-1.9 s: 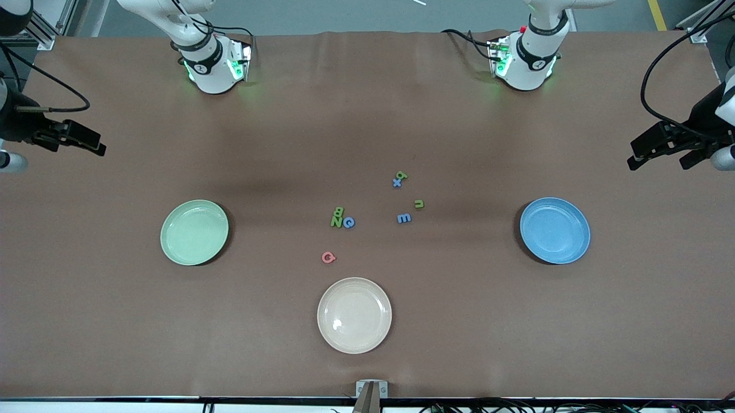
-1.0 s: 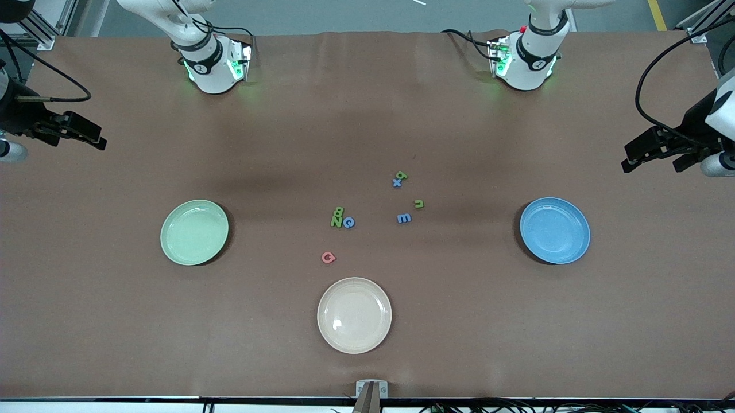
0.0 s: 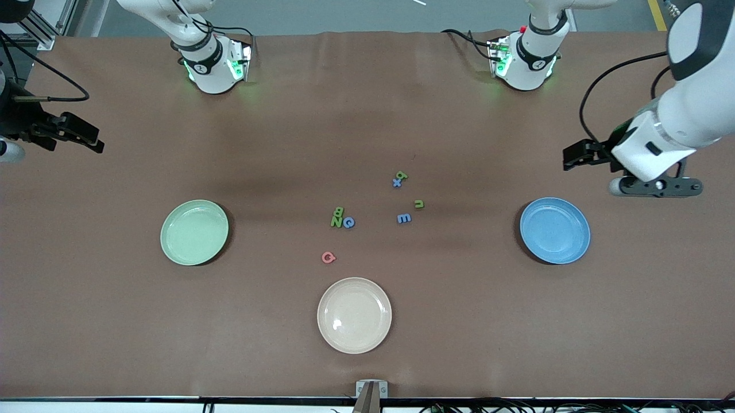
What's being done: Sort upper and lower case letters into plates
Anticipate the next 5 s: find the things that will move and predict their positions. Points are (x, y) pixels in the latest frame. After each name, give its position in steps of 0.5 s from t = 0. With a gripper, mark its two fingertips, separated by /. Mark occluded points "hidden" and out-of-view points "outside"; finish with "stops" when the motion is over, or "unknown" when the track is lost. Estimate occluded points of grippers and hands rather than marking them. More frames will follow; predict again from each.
robot's left gripper: (566, 167)/(609, 168) (473, 168)/(513, 166) (435, 183)/(468, 181) (414, 194)/(445, 191) (408, 202)/(436, 197) (407, 207)/(432, 202) (405, 206)/(426, 202) (406, 206)/(426, 203) (409, 206)/(423, 204) (412, 206)/(420, 205) (415, 209)/(424, 208)
robot's right gripper: (57, 147)/(101, 149) (57, 147)/(101, 149) (58, 147)/(102, 149) (54, 147)/(98, 149) (66, 185)/(109, 187) (113, 220)/(149, 228) (216, 243)/(243, 259) (276, 236)/(301, 254) (296, 240)/(316, 260) (311, 246)/(328, 267) (317, 246)/(333, 265)

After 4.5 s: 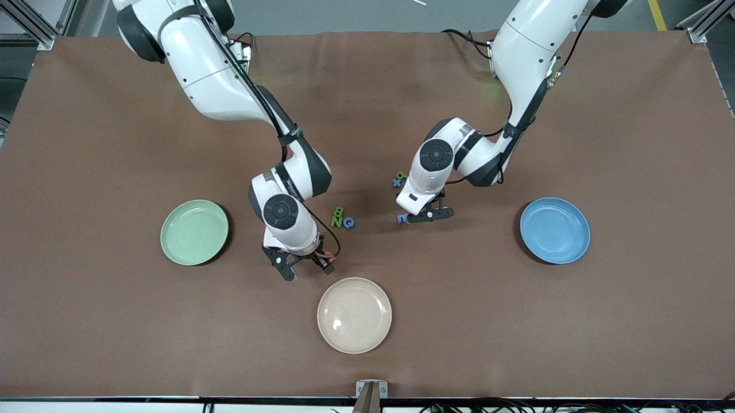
pink letter Q: (328, 257) hidden hidden hidden hidden hidden hidden hidden hidden (207, 217) (207, 217)
robot's left gripper: (412, 206)/(420, 205) (414, 209)/(423, 208) (467, 219)/(477, 218) (525, 227)/(535, 227) (542, 226)/(551, 227) (539, 219)/(548, 221) (542, 218)/(551, 219) (544, 216)/(553, 217) (540, 215)/(558, 217) (524, 218)/(558, 220) (471, 223)/(504, 221)
robot's right gripper: (310, 246)/(328, 267) (316, 246)/(333, 266) (320, 247)/(333, 262) (320, 252)/(328, 260) (281, 255)/(289, 263) (206, 235)/(217, 240) (192, 214)/(202, 218) (196, 213)/(206, 217) (192, 211)/(211, 219) (200, 209)/(226, 222) (264, 204)/(286, 223)

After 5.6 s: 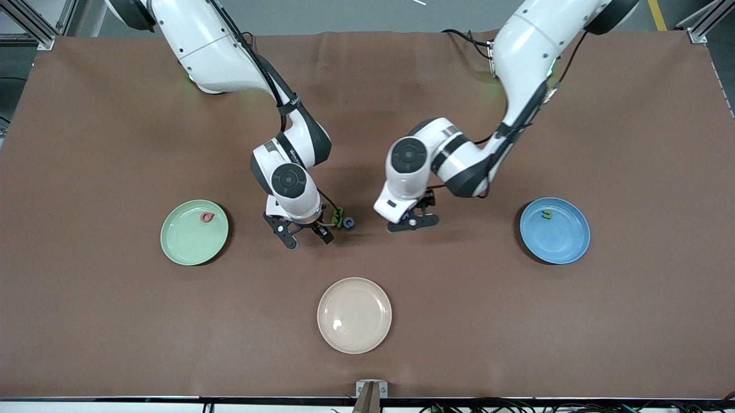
robot's left gripper: (392, 214)/(423, 209) (385, 219)/(414, 214) (390, 225)/(416, 219) (390, 225)/(414, 219) (390, 223)/(413, 217) (395, 223)/(407, 220) (398, 225)/(411, 222) (443, 235)/(457, 233) (507, 241)/(522, 242) (558, 241)/(572, 246) (555, 236)/(567, 243)
robot's right gripper: (306, 214)/(324, 235) (317, 218)/(339, 236) (323, 216)/(348, 228) (316, 221)/(341, 231) (319, 216)/(344, 226) (323, 218)/(341, 223) (322, 223)/(333, 227) (275, 239)/(285, 242) (208, 234)/(219, 236) (168, 230)/(178, 230) (176, 226)/(186, 226)

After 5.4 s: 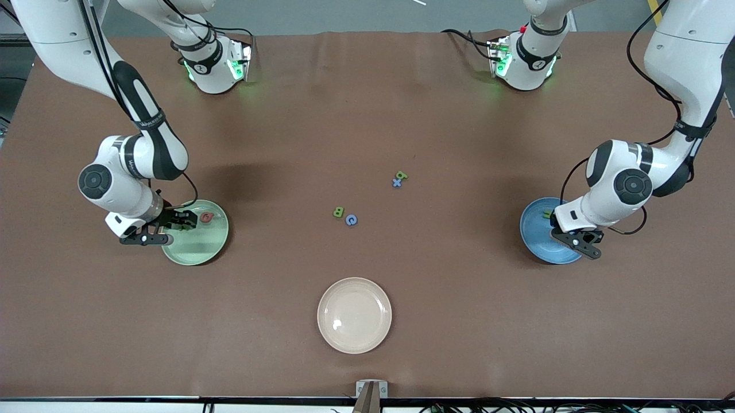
robot's left gripper: (557, 232)/(570, 239) (554, 231)/(566, 237) (555, 232)/(576, 243) (516, 214)/(549, 223) (446, 187)/(479, 190) (404, 167)/(435, 167) (394, 163)/(424, 164) (393, 172)/(421, 174) (388, 176)/(416, 178) (387, 174)/(412, 176) (393, 177)/(410, 178)
robot's right gripper: (171, 225)/(193, 225) (211, 221)/(240, 227) (248, 215)/(275, 225) (272, 211)/(299, 223) (307, 202)/(333, 214) (323, 203)/(348, 213) (328, 207)/(346, 213) (329, 210)/(341, 214) (312, 222)/(320, 224) (242, 233)/(251, 235) (200, 234)/(209, 236)

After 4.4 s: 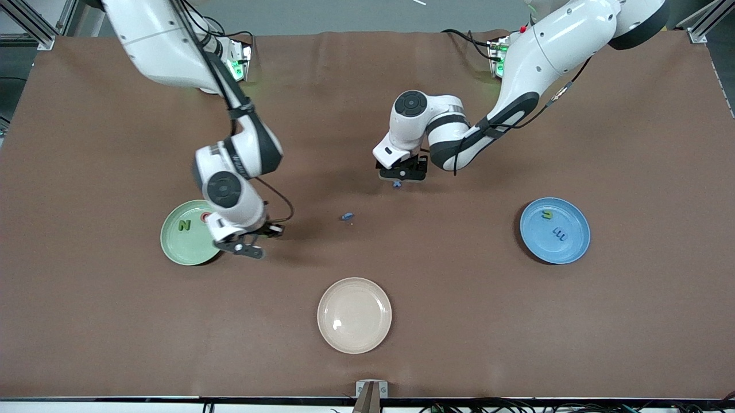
robot's left gripper: (386, 173)/(413, 175) (393, 177)/(410, 178) (394, 177)/(408, 178) (395, 178)/(406, 178) (397, 178)/(409, 178) (414, 183)/(427, 183) (457, 191)/(470, 192) (521, 206)/(534, 210) (543, 225)/(555, 230) (539, 234)/(551, 239) (536, 235)/(548, 240)
robot's right gripper: (259, 232)/(268, 234) (202, 235)/(211, 236) (201, 233)/(210, 235) (200, 232)/(213, 234) (208, 228)/(236, 233) (260, 216)/(287, 227) (294, 214)/(317, 231) (329, 204)/(347, 222) (336, 207)/(347, 218) (340, 208)/(350, 218) (345, 213)/(348, 215)

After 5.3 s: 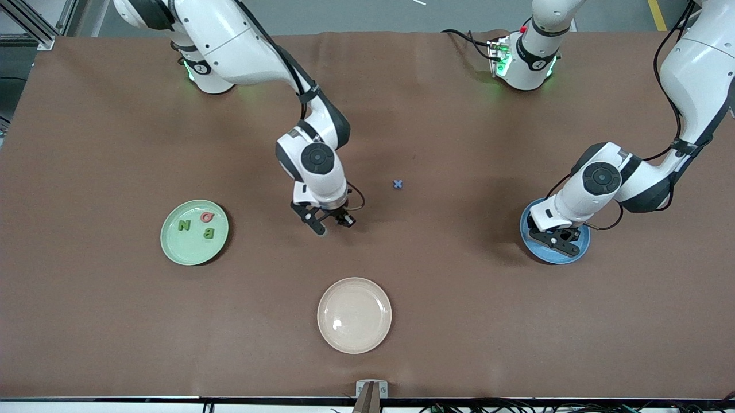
robot's left gripper: (536, 235)/(548, 240) (525, 230)/(553, 242) (494, 205)/(527, 212) (422, 179)/(453, 179) (380, 183)/(410, 180) (382, 189)/(410, 186) (387, 190)/(411, 187) (386, 189)/(408, 187) stops
robot's right gripper: (338, 220)/(341, 222) (274, 238)/(277, 240) (195, 244)/(198, 245) (187, 243)/(190, 244) (183, 238)/(190, 240) (171, 235)/(198, 242) (170, 235)/(199, 243) (153, 237)/(184, 240) (78, 208)/(116, 209) (55, 208)/(97, 209) (45, 193)/(88, 194)

